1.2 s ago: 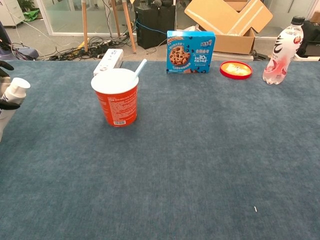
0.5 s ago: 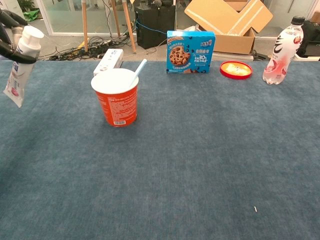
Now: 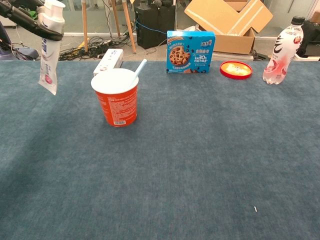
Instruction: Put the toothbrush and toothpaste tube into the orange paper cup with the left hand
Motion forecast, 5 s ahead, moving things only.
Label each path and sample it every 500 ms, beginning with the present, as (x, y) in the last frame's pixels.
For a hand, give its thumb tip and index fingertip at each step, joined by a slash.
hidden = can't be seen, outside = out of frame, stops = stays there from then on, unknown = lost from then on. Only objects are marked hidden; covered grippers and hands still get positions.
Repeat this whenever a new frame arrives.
white toothpaste tube: (51, 45) (74, 32) (97, 33) (108, 34) (107, 46) (107, 57) (114, 70) (116, 77) (119, 83) (121, 86) (122, 86)
left robot hand: (62, 37)/(42, 12) (83, 16)/(67, 0) (106, 21)/(90, 2) (117, 22)/(101, 4) (116, 35)/(101, 17) (116, 45)/(101, 28) (122, 59)/(109, 43) (123, 69)/(111, 53) (127, 78)/(115, 61) (130, 80)/(118, 64) (130, 80)/(119, 64)

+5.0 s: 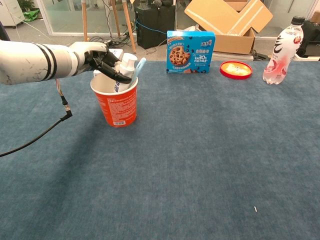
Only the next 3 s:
white toothpaste tube: (122, 86) (122, 86) (130, 84) (128, 84) (125, 85) stops
light blue toothbrush: (129, 85) (129, 85) (130, 78) (128, 78) (124, 78) stops
left robot hand: (130, 80)/(119, 64) (131, 80)/(120, 64) (133, 83)/(131, 67) (131, 85)/(129, 67) (124, 82)/(121, 53) (108, 76)/(106, 47) (51, 77)/(62, 39)

